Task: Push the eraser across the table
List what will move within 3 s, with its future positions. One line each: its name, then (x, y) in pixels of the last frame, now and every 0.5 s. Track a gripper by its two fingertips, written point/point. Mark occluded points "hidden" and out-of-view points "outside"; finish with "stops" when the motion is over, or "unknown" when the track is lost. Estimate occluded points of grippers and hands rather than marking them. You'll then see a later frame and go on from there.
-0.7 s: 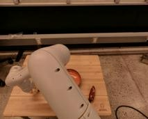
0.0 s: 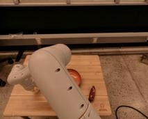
robot's right gripper: (36, 91)/(37, 89) (37, 89)/(38, 88) (40, 87)/(42, 85) (42, 85)/(43, 83) (46, 81)/(47, 79) (54, 71)/(55, 70) (53, 70)/(55, 69)

